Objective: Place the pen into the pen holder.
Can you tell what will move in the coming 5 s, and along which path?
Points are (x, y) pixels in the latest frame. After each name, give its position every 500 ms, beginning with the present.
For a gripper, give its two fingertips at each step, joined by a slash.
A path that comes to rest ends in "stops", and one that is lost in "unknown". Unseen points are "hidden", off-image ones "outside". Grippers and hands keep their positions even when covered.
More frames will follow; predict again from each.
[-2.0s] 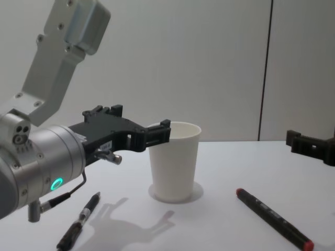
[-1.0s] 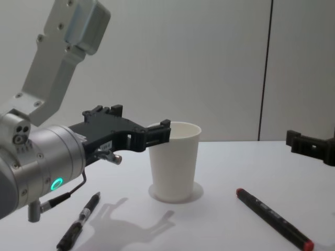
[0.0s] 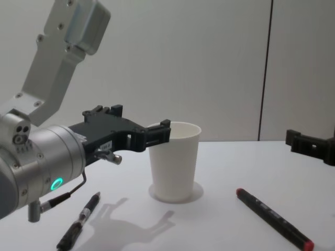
black marker with red ends: (274, 219) (274, 219) (274, 219) (274, 219) (274, 219) (274, 219) (274, 219) (275, 218) (277, 218) (276, 198) (273, 174)
right gripper: (289, 136)/(334, 131) (280, 146)/(324, 142) (272, 156)/(313, 153) (259, 166)/(295, 162) (242, 176)/(272, 171) (232, 185)/(257, 178) (234, 190)/(254, 183) (241, 195)/(254, 188) (250, 199)/(255, 194) (249, 178)/(255, 174) (247, 154)/(254, 150)

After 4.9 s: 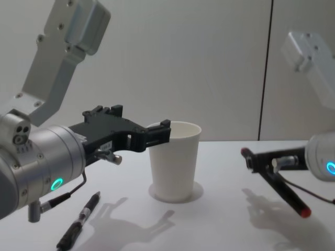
black marker with red ends: (275, 182) (264, 142) (253, 102) (223, 60) (190, 39) (166, 44) (158, 63) (158, 76) (176, 119) (179, 137) (178, 150)
right gripper: (249, 162)/(255, 158) (239, 121)/(248, 116) (229, 80)/(240, 74) (201, 36)/(214, 29) (167, 13)/(180, 6) (143, 19)/(155, 13) (135, 42)/(146, 36) (136, 55)/(147, 50) (130, 62)/(153, 50) (131, 59)/(163, 43) (133, 53)/(173, 33)

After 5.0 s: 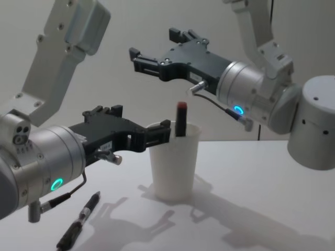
black marker with red ends: (178, 150) (166, 150) (165, 147) stops
left gripper: (118, 109)/(166, 124) (118, 109)/(166, 124) (118, 109)/(166, 124) (118, 109)/(166, 124) (118, 109)/(166, 124) (116, 111)/(165, 127) (101, 128)/(149, 142) (72, 155)/(121, 167) (50, 183)/(97, 192) (42, 199)/(91, 208) (35, 217)/(87, 227)
right gripper: (133, 53)/(173, 33) (160, 39)/(204, 21) (205, 36)/(256, 21) (239, 41)/(296, 28) (250, 44)/(309, 32) (258, 46)/(318, 35) stops

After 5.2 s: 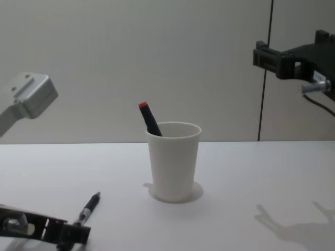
black ballpoint pen: (79, 223) (79, 223) (78, 224) (83, 222) (93, 217) (89, 200) (65, 161) (38, 116) (49, 76) (75, 50) (107, 38)
left gripper: (32, 224)/(85, 235) (46, 229)/(84, 237) (59, 234)/(82, 240) (64, 233)/(80, 238) (71, 228)/(81, 234) (67, 211)/(77, 217) (44, 173)/(56, 178) (17, 129)/(30, 133) (27, 95)/(41, 99) (52, 73)/(66, 77) (82, 63)/(96, 67)

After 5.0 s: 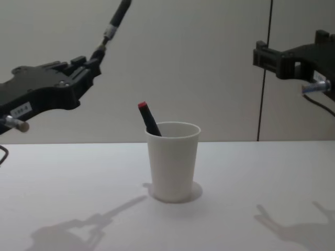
black ballpoint pen: (107, 38) (140, 39) (164, 44) (180, 49) (182, 51) (184, 53) stops
left gripper: (82, 63)/(96, 67) (114, 64)/(125, 71) (136, 70)/(146, 79) (150, 77)/(158, 87) (151, 78)/(160, 89) (153, 79)/(162, 91) stops
right gripper: (260, 47)/(320, 36) (260, 47)/(320, 36) (259, 47)/(319, 36) (256, 49)/(315, 37) (246, 53)/(304, 42) (236, 58)/(292, 46) (226, 57)/(281, 47) (215, 47)/(269, 44) (205, 37)/(258, 42) (194, 29)/(244, 39) (183, 24)/(229, 34)

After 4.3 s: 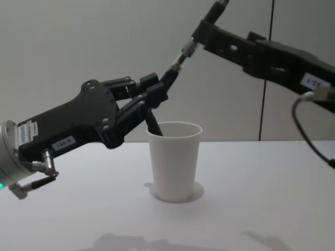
black ballpoint pen: (185, 54) (185, 54) (185, 54) (184, 52) (184, 49) (187, 46) (189, 42) (193, 41) (209, 43) (224, 46) (226, 49)
left gripper: (154, 80)/(163, 92) (154, 80)/(163, 92) (154, 80)/(163, 92) (154, 80)/(163, 92) (154, 80)/(163, 91) (155, 78)/(166, 93) (154, 74)/(172, 99) (150, 70)/(175, 106) stops
right gripper: (198, 31)/(251, 40) (187, 26)/(235, 36) (176, 20)/(219, 32) (183, 17)/(206, 24) (192, 16)/(202, 19) (195, 10)/(204, 13) (196, 6)/(206, 10) (200, 6)/(211, 9) (214, 11)/(227, 13) (227, 16)/(244, 17) (227, 23)/(244, 23)

